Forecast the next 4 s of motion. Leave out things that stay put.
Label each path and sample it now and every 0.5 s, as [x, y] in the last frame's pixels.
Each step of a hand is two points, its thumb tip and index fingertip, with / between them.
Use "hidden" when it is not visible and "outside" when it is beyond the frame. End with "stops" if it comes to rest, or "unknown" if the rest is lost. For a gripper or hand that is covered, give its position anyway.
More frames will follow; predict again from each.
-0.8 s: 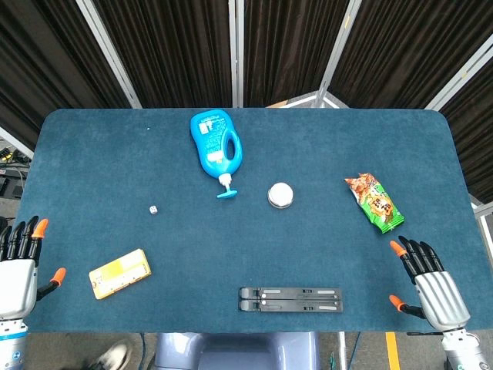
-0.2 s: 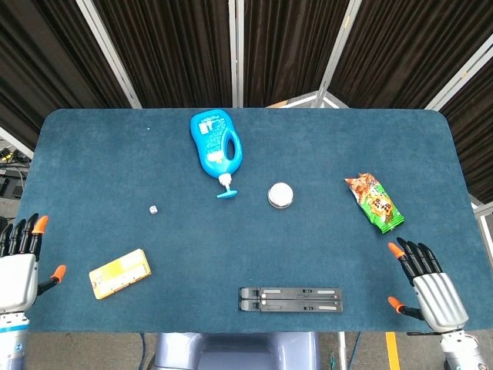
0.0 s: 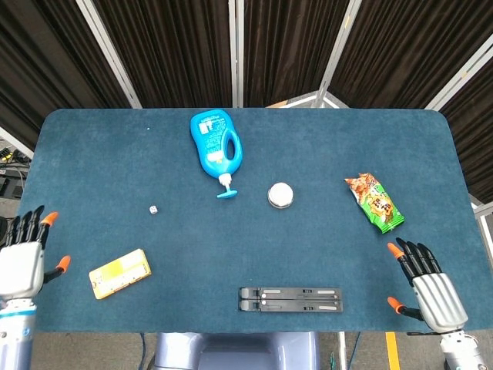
small white die: [153, 210] [153, 210] [153, 210] [153, 210] [153, 210] hidden [173, 209] hidden [155, 212]
left robot hand: [68, 257]/[55, 214] [100, 225]/[98, 198] [127, 221]/[125, 195] [149, 217]/[148, 194] [155, 216]/[154, 198] [159, 214]/[159, 201] [174, 215]/[176, 203] [182, 223]/[189, 201] [145, 240]/[149, 201]
right robot hand: [388, 298]/[389, 244] [388, 299]/[389, 244] [390, 298]/[392, 243] [392, 297]/[395, 242] [393, 297]/[396, 241] stops

